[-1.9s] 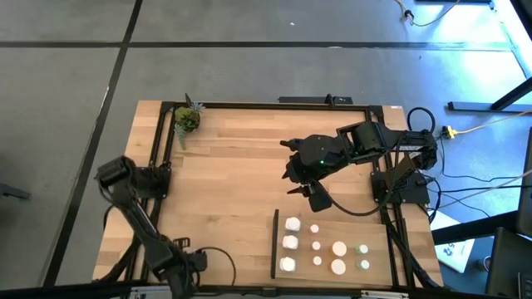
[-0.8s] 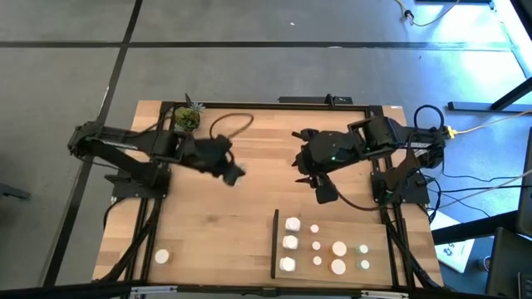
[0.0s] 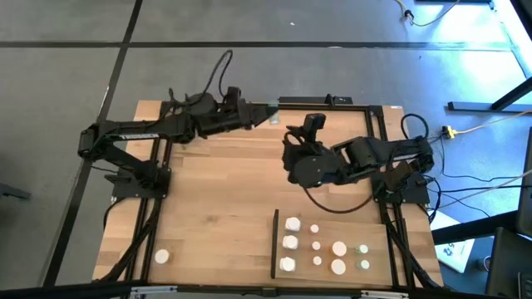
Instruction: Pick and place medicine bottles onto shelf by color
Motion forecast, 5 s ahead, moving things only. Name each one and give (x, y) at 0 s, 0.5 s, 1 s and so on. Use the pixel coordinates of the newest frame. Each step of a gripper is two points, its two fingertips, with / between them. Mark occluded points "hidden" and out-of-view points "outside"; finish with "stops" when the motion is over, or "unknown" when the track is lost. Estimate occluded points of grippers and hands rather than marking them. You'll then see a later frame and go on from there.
green bottle with white cap: (274, 113) (273, 100) (271, 97) (272, 100) (272, 102) (273, 103) (273, 103) (272, 103) (272, 102) (273, 102) (282, 113)
robot's left gripper: (277, 110)/(277, 108) (276, 97)/(275, 97) (274, 92)/(273, 93) (274, 95)/(274, 95) (276, 100)/(275, 101) (275, 99)/(275, 99) (276, 100)/(275, 101) stops
robot's right gripper: (284, 142)/(287, 128) (289, 129)/(299, 117) (283, 131)/(295, 119) (271, 130)/(283, 119) (271, 120)/(283, 109) (269, 117)/(281, 106) (266, 114)/(278, 103) (271, 111)/(279, 103) (270, 111)/(278, 104) (271, 111)/(278, 104) (279, 120)/(287, 113)

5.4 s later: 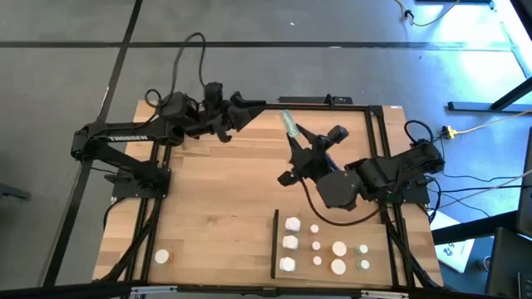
green bottle with white cap: (289, 124) (303, 154) hidden hidden hidden hidden hidden hidden hidden hidden hidden
robot's left gripper: (266, 104)/(264, 108) (262, 107)/(261, 113) (266, 123)/(266, 130) (265, 141)/(265, 149) (264, 147)/(264, 154) (262, 152)/(262, 160) (262, 151)/(262, 160) (262, 151)/(262, 160) (262, 151)/(262, 160) (262, 151)/(262, 160) (262, 158)/(261, 167)
robot's right gripper: (288, 131)/(296, 124) (303, 162)/(307, 154) (315, 191)/(318, 183) (339, 202)/(342, 195) (369, 220)/(374, 215) (368, 229)/(373, 224) (364, 234)/(369, 229) (363, 239)/(368, 234) stops

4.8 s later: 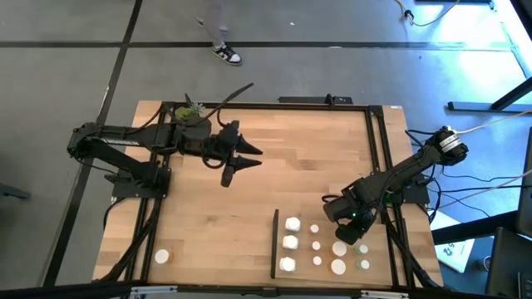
robot's left gripper: (262, 154)/(262, 163) (262, 161)/(260, 170) (262, 161)/(260, 170) (262, 161)/(260, 170) (251, 163)/(250, 172) (224, 189)/(224, 198) (183, 214)/(185, 222) (166, 237)/(168, 245) (160, 243)/(163, 251) (165, 241)/(167, 249) (165, 241)/(166, 250)
robot's right gripper: (360, 238)/(364, 233) (360, 240)/(365, 234) (360, 241)/(366, 234) (360, 239)/(367, 231) (349, 223)/(356, 215) (315, 200)/(319, 189) (288, 197)/(287, 183) (286, 195)/(282, 182) (286, 195)/(282, 181) (288, 200)/(284, 187) (288, 200)/(283, 187)

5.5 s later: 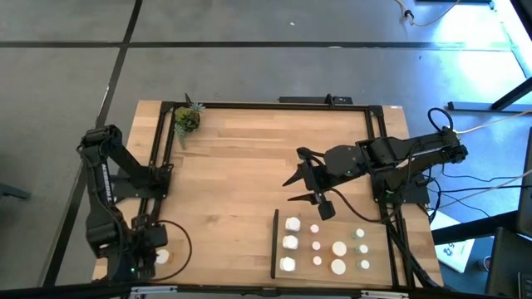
robot's left gripper: (157, 246)/(158, 255) (159, 244)/(160, 253) (159, 241)/(161, 249) (162, 240)/(164, 250) (162, 248)/(163, 266) (162, 244)/(162, 263) (162, 243)/(162, 265) (162, 245)/(162, 267) (163, 242)/(165, 262) stops

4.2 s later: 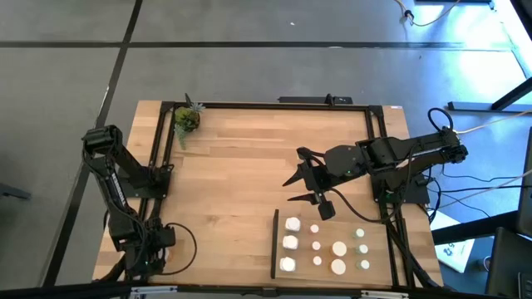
robot's left gripper: (164, 242)/(165, 263) (164, 243)/(165, 264) (164, 243)/(166, 260) (166, 246)/(168, 256) (177, 234)/(180, 243) (196, 200)/(199, 209) (218, 167)/(223, 175) (244, 149)/(246, 158) (255, 150)/(258, 159) stops
robot's right gripper: (288, 200)/(283, 187) (288, 200)/(283, 187) (288, 200)/(283, 187) (288, 200)/(283, 187) (288, 200)/(283, 187) (288, 200)/(283, 187) (287, 200)/(283, 186) (297, 197)/(294, 184) (303, 200)/(300, 188) (303, 200)/(300, 188) (302, 193)/(299, 180)

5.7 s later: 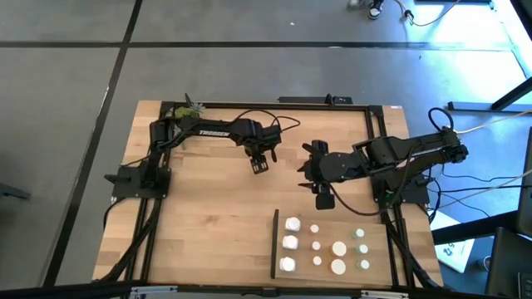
robot's left gripper: (256, 152)/(259, 160) (257, 153)/(260, 161) (256, 152)/(260, 163) (252, 141)/(257, 158) (245, 137)/(250, 157) (234, 145)/(242, 166) (221, 147)/(230, 167) (213, 144)/(224, 164) (209, 137)/(221, 156) (195, 125)/(205, 145) (194, 122)/(204, 143)
robot's right gripper: (299, 185)/(298, 172) (299, 185)/(298, 173) (299, 185)/(298, 172) (299, 185)/(298, 173) (298, 185)/(298, 173) (292, 185)/(292, 173) (288, 171)/(289, 160) (274, 157)/(274, 148) (265, 154)/(263, 142) (261, 160)/(260, 149) (259, 161)/(259, 150)

